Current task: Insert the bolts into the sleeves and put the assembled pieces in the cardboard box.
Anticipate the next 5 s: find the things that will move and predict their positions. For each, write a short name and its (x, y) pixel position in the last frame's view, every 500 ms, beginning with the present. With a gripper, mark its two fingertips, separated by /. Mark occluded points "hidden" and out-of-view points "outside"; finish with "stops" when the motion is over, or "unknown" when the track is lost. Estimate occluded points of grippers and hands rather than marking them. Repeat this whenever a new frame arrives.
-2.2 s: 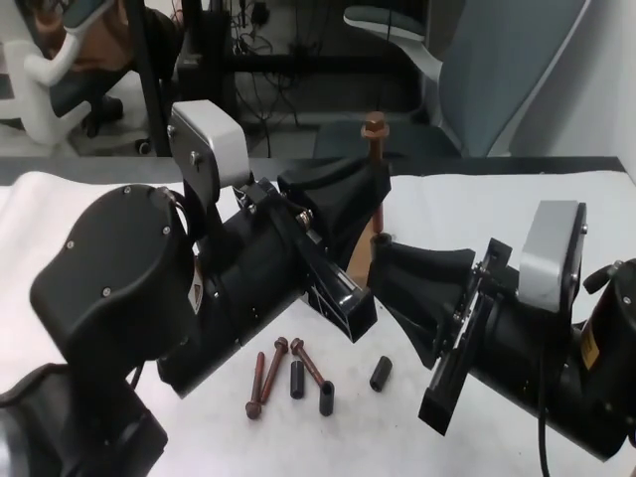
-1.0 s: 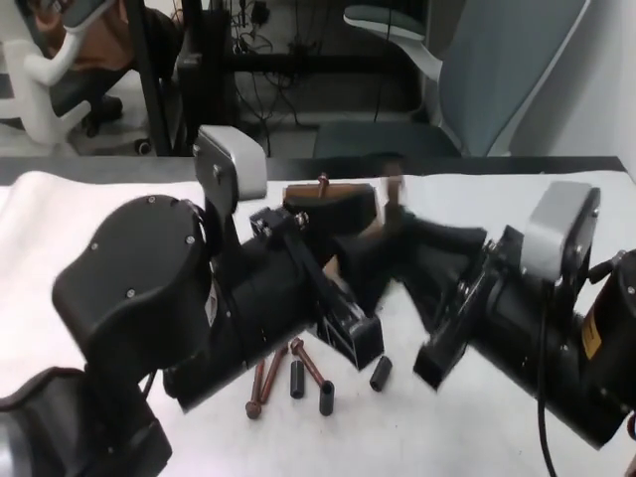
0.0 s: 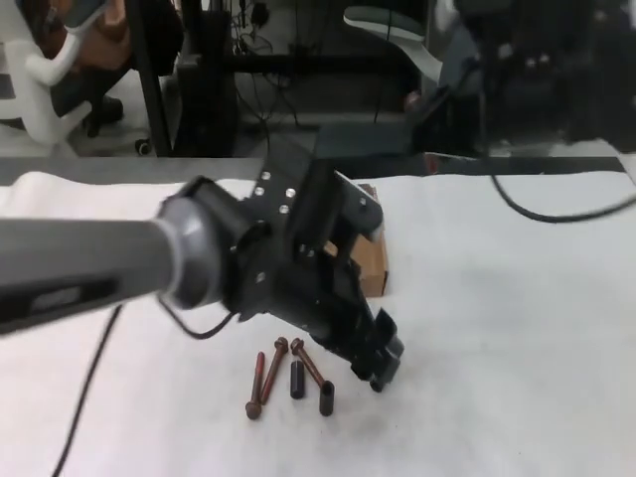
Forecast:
rusty hex bolt: (421, 132) (380, 192) hidden hidden hidden hidden (335, 253) hidden hidden hidden hidden
black sleeve: (418, 121) (378, 187) hidden hidden hidden hidden (339, 261) hidden hidden hidden hidden
black sleeve: (381, 374) hidden hidden hidden hidden hidden hidden (176, 246) (177, 250) (179, 256) (180, 261)
rusty hex bolt: (309, 364) (309, 364) (309, 364) (309, 364) (309, 364) (309, 364) (309, 364) (309, 364) (308, 365) (307, 368) (299, 376)
black sleeve: (297, 380) (297, 380) (297, 380) (297, 380) (297, 380) (297, 380) (297, 380) (297, 380) (297, 380) (296, 381) (284, 387)
left gripper: (368, 366)/(397, 350) (361, 394)/(389, 365) (363, 410)/(391, 376) (374, 408)/(402, 374) (372, 384)/(396, 363) (355, 341)/(373, 335) (284, 276)/(300, 282) (199, 242)/(218, 257) (170, 237)/(191, 253) (172, 243)/(193, 258) (173, 247)/(195, 263)
right gripper: (411, 129)/(425, 112) (362, 208)/(374, 192) (343, 228)/(357, 207) (349, 168)/(362, 136) (375, 87)/(385, 52) (394, 120)/(403, 83) (363, 210)/(374, 178) (308, 307)/(327, 293) (287, 352)/(311, 345) (284, 356)/(310, 348) (279, 357)/(306, 350)

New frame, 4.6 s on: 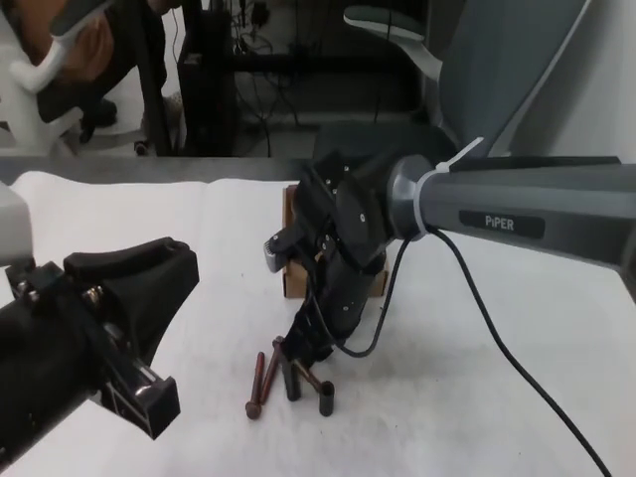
black sleeve: (179, 256) (181, 262) (183, 271) (184, 276) (188, 307) (232, 384) (267, 359) (272, 323) (267, 307) (261, 296) (254, 285)
rusty hex bolt: (304, 372) (297, 378) (299, 377) (303, 375) (304, 320) (290, 249) (257, 281) (262, 268) (262, 274) (259, 289) (256, 303)
left gripper: (172, 243)/(193, 258) (174, 248)/(196, 264) (176, 257)/(198, 273) (177, 262)/(199, 278) (181, 293)/(202, 309) (225, 371)/(245, 390) (262, 349)/(280, 363) (265, 308)/(284, 324) (259, 292)/(279, 309) (252, 282)/(272, 299) (245, 272)/(265, 289)
right gripper: (283, 357)/(309, 349) (278, 357)/(305, 351) (281, 366)/(308, 358) (286, 372)/(307, 362) (294, 321)/(306, 309) (281, 251)/(292, 232) (243, 277)/(254, 254) (247, 262)/(258, 239) (249, 262)/(271, 234) (249, 269)/(284, 234) (248, 275)/(297, 234)

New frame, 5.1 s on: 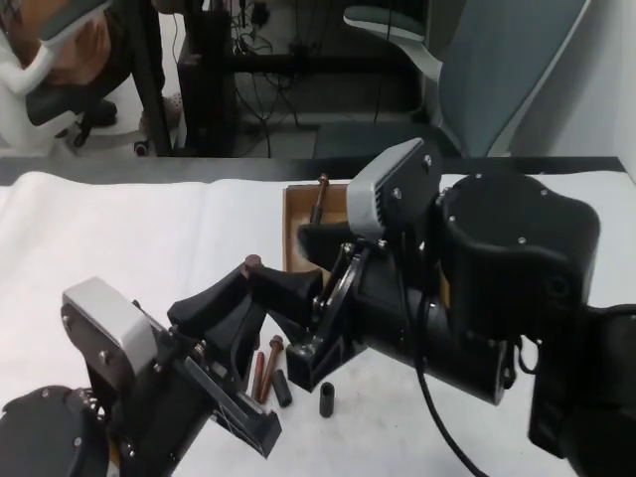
black sleeve: (254, 284) (322, 187) (324, 194) (321, 204) (319, 214) hidden hidden hidden hidden hidden (327, 238)
rusty hex bolt: (256, 302) (321, 201) (322, 201) (321, 202) (320, 202) hidden hidden hidden hidden hidden (336, 229)
black sleeve: (327, 398) (327, 398) (327, 398) (324, 378) (320, 357) (319, 349) (319, 350) (319, 351) (320, 347) (335, 324) (360, 290)
left gripper: (245, 271)/(265, 288) (314, 177)/(331, 186) (315, 187)/(332, 193) (313, 190)/(331, 196) (310, 193)/(329, 199) (280, 174)/(304, 182) (232, 140)/(262, 151) (184, 106)/(220, 120) (190, 207)/(228, 214) (218, 278)/(254, 282) (249, 308)/(284, 312)
right gripper: (253, 278)/(302, 235) (358, 391)/(408, 345) (326, 443)/(372, 405) (328, 413)/(369, 378) (329, 383)/(367, 351) (327, 368)/(357, 338) (321, 363)/(342, 334) (315, 359)/(328, 330) (318, 357)/(326, 333) (335, 337)/(343, 318) (360, 305)/(372, 289)

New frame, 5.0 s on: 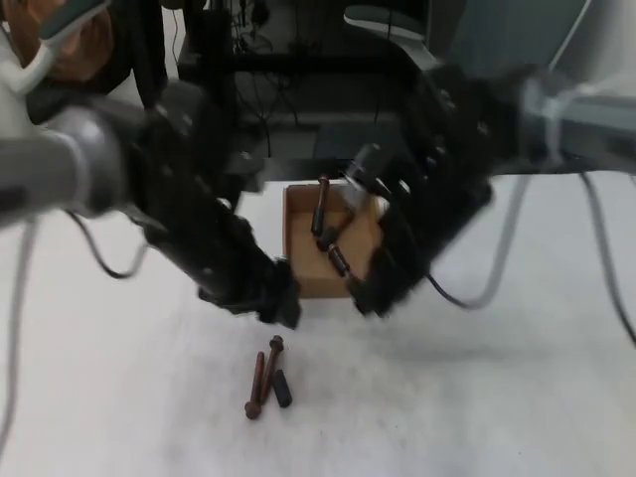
black sleeve: (360, 290) (390, 330) (390, 316) (397, 315) (402, 319) (405, 328) (406, 336) (405, 337) (402, 339) (401, 340) (389, 348)
rusty hex bolt: (270, 369) (270, 369) (271, 352) (286, 292) (288, 348) (267, 377) (225, 368) (214, 367) (219, 365) (219, 361) (213, 361)
rusty hex bolt: (256, 387) (256, 387) (260, 369) (287, 309) (293, 369) (279, 401) (252, 395) stops
left gripper: (249, 308)/(284, 312) (253, 349)/(289, 356) (267, 337)/(282, 339) (279, 279)/(295, 280) (279, 336)/(296, 336) (257, 367)/(276, 366) (216, 367)/(234, 366) (190, 374)/(215, 373) (173, 368)/(217, 366) (190, 356)/(225, 355) (241, 297)/(256, 300)
right gripper: (360, 305)/(372, 289) (389, 350)/(401, 330) (388, 337)/(401, 316) (395, 337)/(408, 315) (398, 342)/(413, 320) (401, 350)/(416, 329) (402, 359)/(417, 337) (401, 360)/(416, 338) (399, 362)/(414, 340) (398, 363)/(413, 341) (385, 371)/(400, 348)

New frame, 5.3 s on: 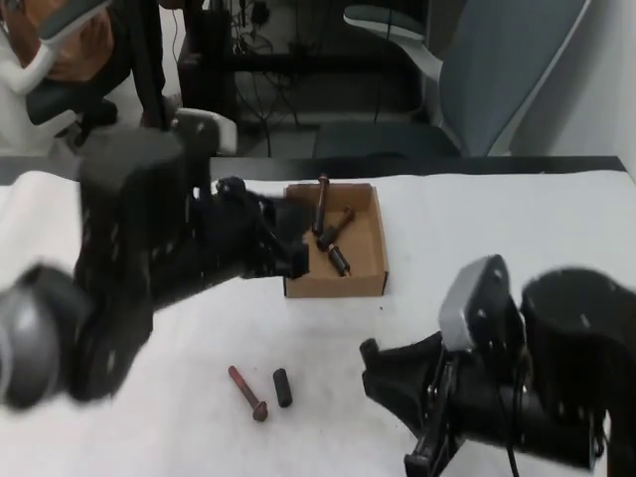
black sleeve: (373, 358) (376, 299) (365, 309) (373, 284) (382, 259) (384, 207) (372, 171) (352, 218) (359, 234) (361, 236) hidden
rusty hex bolt: hidden (366, 241) (366, 240) (375, 247) (384, 254) (386, 220) (373, 179) (353, 219) (361, 241) (363, 241) hidden
black sleeve: (282, 388) (282, 388) (282, 388) (282, 388) (282, 388) (282, 388) (282, 388) (282, 388) (282, 382) (281, 370) (170, 316)
left gripper: (292, 209)/(308, 216) (360, 210)/(377, 221) (359, 206)/(378, 218) (339, 234)/(366, 245) (320, 263)/(355, 273) (291, 295)/(335, 299) (256, 333)/(310, 329) (233, 377)/(296, 371) (242, 391)/(292, 391) (270, 377)/(291, 379) (162, 320)/(182, 325)
right gripper: (366, 382)/(381, 358) (365, 320)/(383, 300) (353, 324)/(372, 307) (363, 300)/(381, 284) (373, 277)/(390, 260) (377, 223)/(392, 209) (364, 181)/(378, 168) (336, 223)/(353, 210) (348, 183)/(364, 155) (372, 80)/(381, 42) (299, 311)/(321, 287)

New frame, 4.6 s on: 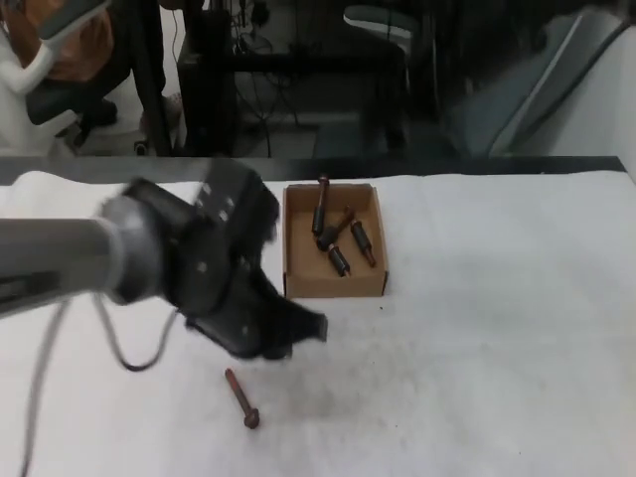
black sleeve: (275, 345) (144, 309) (105, 327) (109, 328) (113, 329) (120, 321) (127, 314) (169, 305) (150, 84) (142, 32) (143, 34)
rusty hex bolt: (242, 399) (242, 399) (242, 399) (290, 376) (338, 353) (369, 386) (392, 422) (393, 421) (393, 421) (393, 421) (397, 431)
left gripper: (265, 352)/(285, 352) (136, 312)/(156, 318) (91, 322)/(113, 334) (95, 323)/(117, 335) (98, 324)/(121, 336) (105, 319)/(129, 329) (112, 314)/(136, 321) (158, 303)/(176, 319) (137, 93)/(166, 114) (129, 43)/(162, 66) (130, 45)/(163, 68)
right gripper: (374, 134)/(388, 97) (280, 356)/(304, 335) (237, 406)/(262, 394) (296, 386)/(311, 369) (354, 366)/(359, 344) (390, 406)/(384, 373) (402, 449)/(393, 406) (377, 296)/(363, 249) (430, 389)/(397, 324) (430, 432)/(394, 370) (425, 444)/(411, 414)

